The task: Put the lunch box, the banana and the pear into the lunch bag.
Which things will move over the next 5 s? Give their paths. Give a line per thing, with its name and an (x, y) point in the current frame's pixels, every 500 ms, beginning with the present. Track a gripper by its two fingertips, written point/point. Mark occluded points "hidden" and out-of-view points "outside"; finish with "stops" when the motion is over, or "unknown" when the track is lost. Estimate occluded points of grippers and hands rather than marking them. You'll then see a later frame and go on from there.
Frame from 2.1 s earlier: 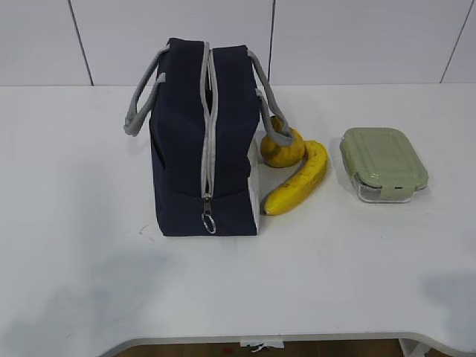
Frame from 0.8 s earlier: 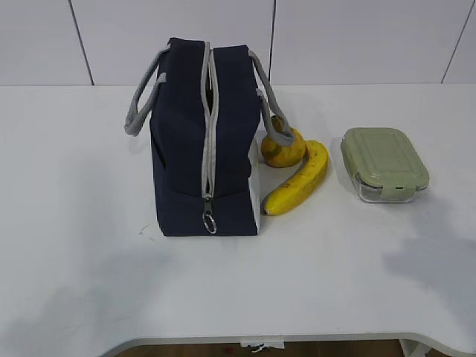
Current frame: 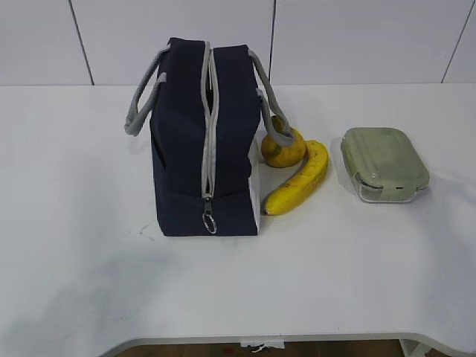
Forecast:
glass lunch box with green lid: (384, 164) (384, 164) (384, 164) (384, 164) (384, 164) (384, 164) (384, 164) (383, 164) (379, 163) (378, 161) (392, 130)
robot's right gripper: outside outside (470, 149)/outside (462, 146)/(475, 159) (456, 139)/(474, 158) (432, 144)/(450, 166) (403, 148)/(418, 168) (392, 152)/(407, 171) (394, 152)/(404, 165) (394, 151)/(404, 166) (408, 120)/(419, 138)

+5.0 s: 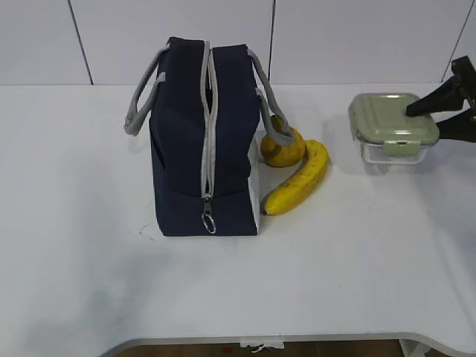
glass lunch box with green lid: (393, 128) (399, 47) (341, 44) (283, 40) (260, 34) (262, 30) (252, 32) (240, 50) (240, 79) (235, 100) (225, 101)
robot's left gripper: outside outside outside/(4, 204) (39, 122)/(58, 102) (129, 79)/(148, 62) (158, 103)/(184, 93) (172, 113)/(173, 113) (172, 115)/(173, 114) (172, 115)/(172, 115) (180, 109)/(181, 108) (187, 102)/(188, 102)
robot's right gripper: (410, 114)/(421, 132) (421, 31)/(430, 54) (354, 21)/(363, 46) (296, 19)/(306, 46) (282, 11)/(293, 38) (284, 10)/(295, 36) (282, 4)/(292, 31) (251, 24)/(265, 48) (273, 62)/(289, 78) (244, 91)/(261, 105) (246, 91)/(264, 103)

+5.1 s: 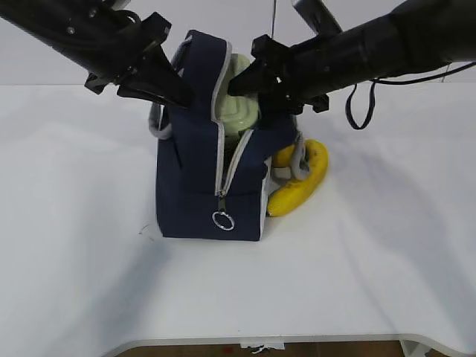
navy lunch bag: (214, 142) (200, 145) (196, 153) (196, 156) (196, 156) (195, 158) (194, 160) (191, 160) stops
glass lunch box with green lid: (222, 100) (202, 112) (198, 127) (196, 138) (195, 146) (192, 156) (188, 166) (185, 169) stops
robot's left gripper: (187, 101)/(188, 101) (185, 101)/(186, 101) (170, 127)/(170, 127) (171, 134)/(172, 134) (170, 137)/(171, 137) (170, 140)/(170, 139) (162, 148)/(163, 148) (149, 157)/(150, 157) (148, 158)/(149, 158) stops
robot's right gripper: (234, 90)/(251, 102) (206, 111)/(223, 122) (207, 118)/(224, 130) (208, 139)/(224, 150) (202, 126)/(225, 141) (236, 112)/(264, 119) (277, 108)/(310, 109) (318, 103)/(356, 102) (315, 136)/(353, 141) (309, 154)/(346, 161) (299, 164)/(334, 174)

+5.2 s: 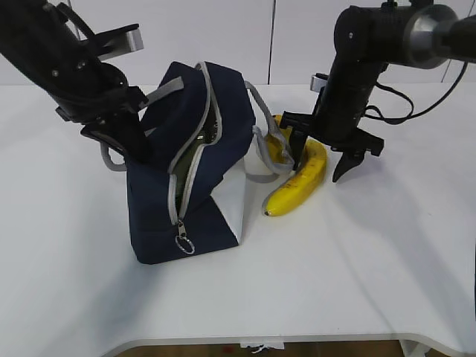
navy lunch bag: (189, 160) (189, 160) (189, 160) (190, 159) (195, 153) (198, 149) (198, 146) (199, 145) (185, 146) (176, 147) (176, 147)
glass lunch box with green lid: (184, 170) (184, 170) (184, 170) (184, 170) hidden hidden hidden (187, 160) (172, 164) (161, 166) (161, 166)
yellow banana: (304, 177) (307, 178) (318, 154) (298, 82) (249, 60) (226, 70) (220, 103) (204, 134) (188, 136) (179, 135) (179, 135)
robot's left gripper: (145, 159)/(145, 159) (144, 159)/(144, 159) (142, 160)/(142, 160) (146, 159)/(146, 159) (181, 135)/(182, 135) (168, 108)/(168, 107) (167, 107)/(168, 106) (167, 107)/(168, 107) (136, 122)/(137, 122) (115, 125)/(116, 124) (115, 125)/(116, 124)
robot's right gripper: (298, 166)/(332, 175) (302, 174)/(325, 180) (318, 156)/(334, 159) (295, 74)/(312, 75) (237, 41)/(252, 47) (210, 67)/(223, 76) (215, 103)/(229, 109) (216, 82)/(250, 94) (277, 70)/(311, 66) (288, 112)/(321, 106) (270, 110)/(302, 106)

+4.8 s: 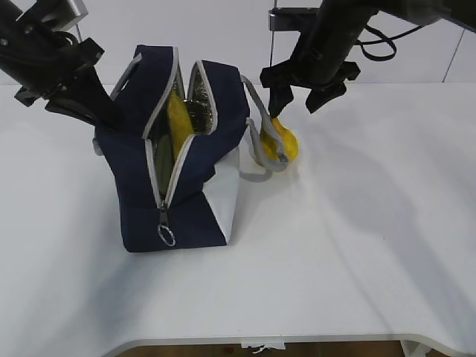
yellow pear: (277, 145) (277, 145) (277, 146) (280, 125) (285, 78) (242, 66) (201, 97) (180, 122) (173, 126) (174, 125) (178, 125)
robot's left gripper: (115, 125)/(116, 124) (115, 125)/(116, 125) (115, 125)/(115, 125) (114, 126)/(114, 125) (113, 126)/(114, 126) (113, 126)/(114, 126) (113, 126)/(114, 126) (112, 127)/(113, 126) (111, 127)/(112, 127) (111, 128)/(111, 127) (123, 118)/(124, 117)
robot's right gripper: (276, 113)/(308, 108) (257, 113)/(288, 112) (257, 127)/(285, 125) (275, 127)/(285, 126) (283, 66)/(293, 65) (240, 4)/(251, 8) (200, 64)/(210, 68) (181, 81)/(208, 91) (227, 72)/(257, 74) (226, 105)/(254, 107) (241, 107)/(241, 107)

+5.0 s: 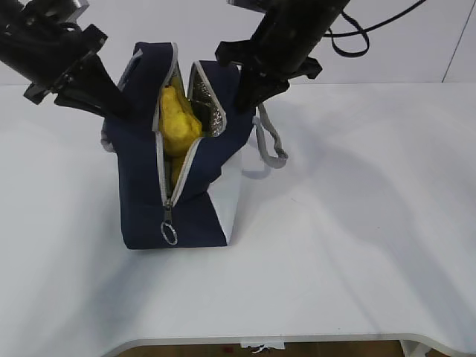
navy lunch bag: (180, 144) (232, 126) (259, 127) (274, 132) (271, 137) stops
yellow banana: (180, 138) (229, 138) hidden hidden hidden hidden hidden hidden hidden hidden hidden
yellow pear: (177, 125) (223, 124) hidden hidden hidden hidden hidden hidden hidden hidden hidden
robot's left gripper: (123, 118)/(123, 118) (177, 93)/(177, 93) (228, 87)/(229, 87) (235, 97)/(251, 82) (192, 88)/(210, 65) (115, 109)/(143, 101) (88, 103)/(118, 97) stops
robot's right gripper: (239, 110)/(240, 110) (283, 59)/(283, 59) (310, 55)/(310, 55) (289, 56)/(316, 54) outside (333, 12)/(366, 9) (368, 84)/(402, 74) (338, 71)/(371, 53) (316, 169)/(347, 152) (319, 208)/(349, 193) (285, 236)/(311, 221)

